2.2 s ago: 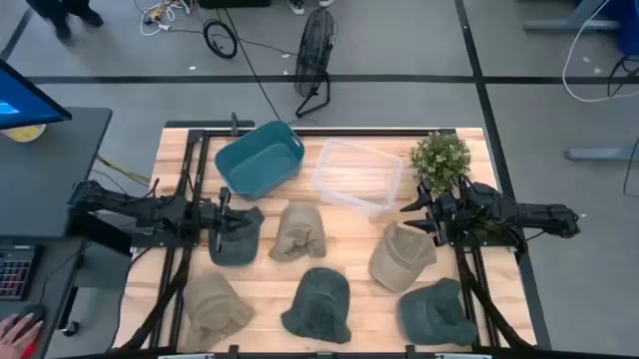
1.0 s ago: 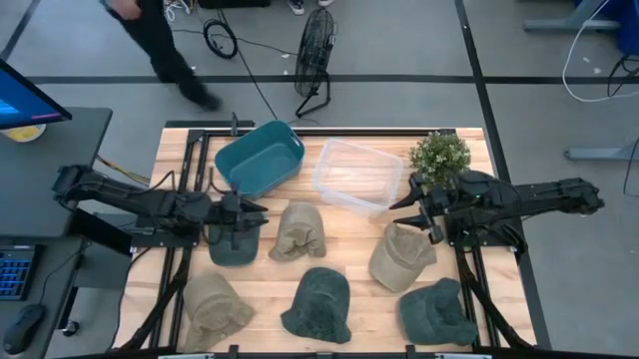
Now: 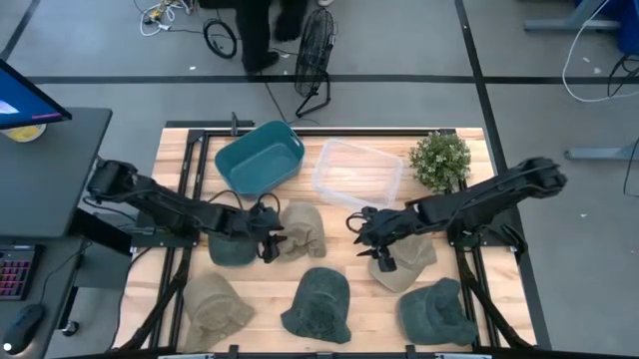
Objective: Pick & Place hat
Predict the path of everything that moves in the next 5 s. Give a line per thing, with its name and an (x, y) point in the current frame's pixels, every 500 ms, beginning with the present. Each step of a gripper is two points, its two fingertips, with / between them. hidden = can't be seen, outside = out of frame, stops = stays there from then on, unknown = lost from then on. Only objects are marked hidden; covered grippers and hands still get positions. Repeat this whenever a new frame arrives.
tan cap: (299, 232) (302, 232) (298, 211) (293, 190) (272, 156) (257, 147) (251, 153) (247, 161) stops
robot's left gripper: (284, 230)/(287, 238) (285, 235)/(285, 236) (285, 206)/(285, 206) (273, 192)/(273, 192) (254, 150)/(254, 150) (238, 143)/(238, 143) (234, 162)/(237, 164) (244, 155)/(251, 164) (261, 186)/(266, 195) (265, 207)/(270, 217) (266, 207)/(271, 217)
robot's right gripper: (358, 255)/(355, 244) (356, 256)/(353, 244) (355, 256)/(352, 244) (352, 256)/(349, 244) (351, 255)/(347, 244) (351, 255)/(347, 244) (351, 255)/(347, 244) (351, 255)/(348, 244) (378, 249)/(379, 238) (392, 250)/(396, 240) (394, 249)/(400, 241)

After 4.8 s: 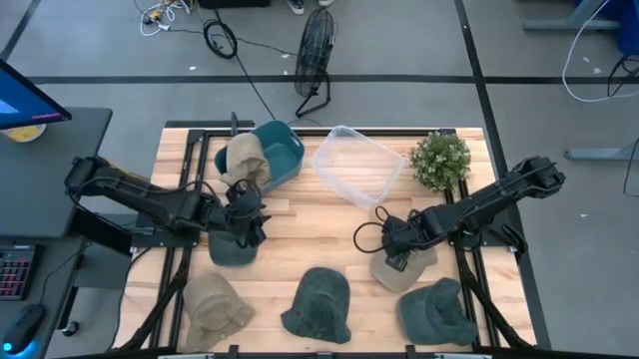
tan cap: (401, 257) (398, 260) (361, 263) (334, 244) (332, 249) (329, 254) (328, 258) (325, 250) (307, 220) (287, 191) (265, 162)
robot's left gripper: (266, 207)/(271, 217) (266, 207)/(271, 217) (269, 209)/(274, 219) (296, 217)/(296, 230) (313, 227)/(312, 239) (317, 233)/(316, 245) (316, 247)/(315, 251) (314, 253)/(314, 254) (294, 226)/(294, 227) (272, 181)/(272, 181) (256, 155)/(256, 155)
robot's right gripper: (394, 249)/(399, 240) (388, 254)/(392, 250) (366, 260)/(366, 259) (340, 245)/(340, 245) (325, 245)/(325, 245) (322, 247)/(322, 247) (319, 248)/(319, 248) (320, 246)/(319, 241) (327, 259)/(324, 245) stops

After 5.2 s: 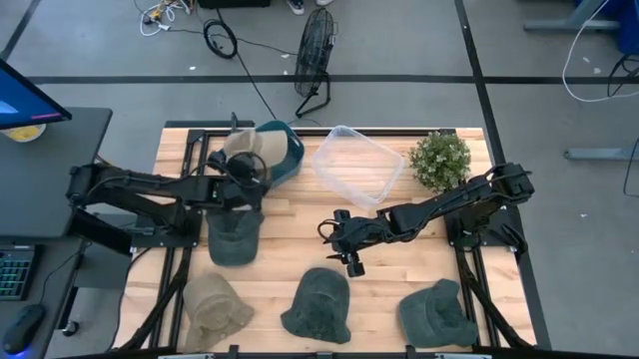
tan cap: (215, 311) (215, 311) (215, 311) (215, 311) (215, 311) (215, 311) (214, 311) (220, 306) (256, 272) (261, 218) (266, 163)
robot's left gripper: (252, 155)/(252, 155) (259, 164)/(259, 164) (266, 171)/(271, 174) (267, 172)/(272, 179) (263, 247)/(264, 257) (228, 284)/(232, 296) (212, 294)/(217, 307) (223, 303)/(223, 303) (263, 261)/(263, 262) (263, 182)/(263, 182) (271, 141)/(271, 142)

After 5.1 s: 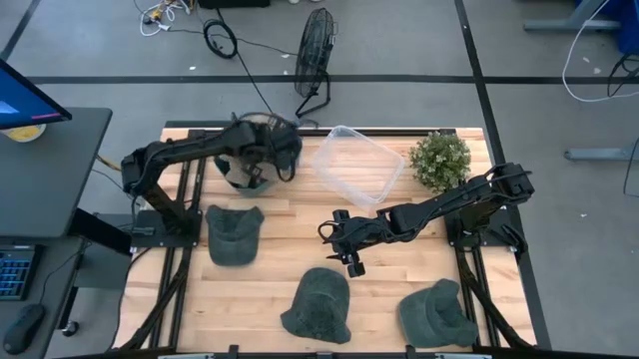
dark green cap: (318, 306) (318, 306) (318, 306) (318, 306) (318, 306) (318, 306) (318, 306) (318, 306) (319, 305) (325, 269) (347, 175)
robot's left gripper: (270, 145)/(270, 145) (270, 152)/(270, 153) (273, 149)/(271, 155) (276, 146)/(274, 157) (287, 194)/(286, 206) (289, 229)/(288, 242) (293, 244)/(295, 256) stops
robot's right gripper: (327, 257)/(324, 244) (327, 258)/(324, 244) (327, 258)/(324, 244) (327, 259)/(324, 245) (331, 282)/(326, 269) (334, 292)/(329, 278) (328, 302)/(324, 287) (325, 305)/(322, 291) (324, 303)/(322, 294) (324, 280)/(324, 280) (357, 173)/(357, 173)

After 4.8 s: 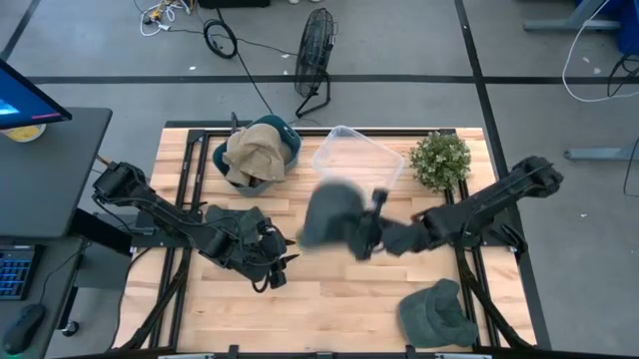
dark green cap: (332, 216) (356, 150) (359, 150) (355, 162) (358, 157) (362, 161) (361, 176) stops
robot's left gripper: (296, 244)/(298, 255) (296, 244)/(298, 255) (295, 244)/(298, 255) (295, 243)/(297, 255) (294, 243)/(297, 255) (294, 243)/(297, 255) (294, 243)/(296, 255) (294, 243)/(296, 254) (291, 244)/(296, 254) (254, 225)/(261, 233) (245, 220)/(253, 226)
robot's right gripper: (342, 215)/(342, 215) (369, 140)/(369, 140) (358, 150)/(358, 150) (349, 166)/(349, 166) (353, 159)/(352, 159) (354, 169)/(354, 169) (356, 172)/(354, 171) (355, 168)/(351, 164) (355, 192)/(354, 186) (355, 249)/(352, 241) (340, 261)/(336, 250)

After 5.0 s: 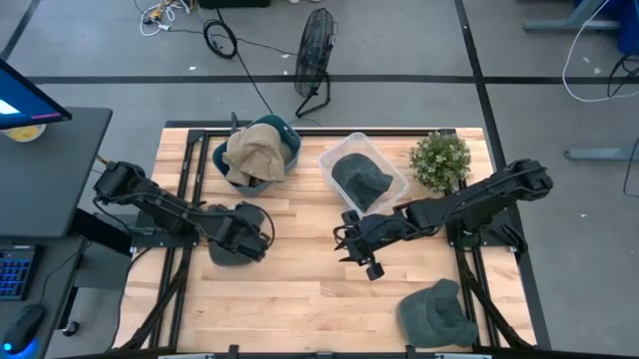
dark green cap: (234, 235) (234, 235) (260, 242) (286, 248) (297, 250) (298, 249) (298, 248) (302, 245) (300, 230) (307, 202) (361, 155)
robot's left gripper: (245, 220)/(253, 226) (241, 223)/(250, 228) (272, 238)/(273, 239) (301, 273)/(301, 274) (305, 267)/(304, 268) (304, 267)/(303, 267) (305, 264)/(304, 264) (307, 258)/(305, 263) stops
robot's right gripper: (340, 261)/(336, 250) (339, 261)/(336, 252) (339, 261)/(335, 252) (330, 254)/(325, 239) (312, 246)/(307, 225) (310, 234)/(306, 214) (312, 230)/(311, 227) (314, 228)/(314, 228) (312, 217)/(312, 217) (318, 190)/(318, 189) (376, 146)/(377, 145)

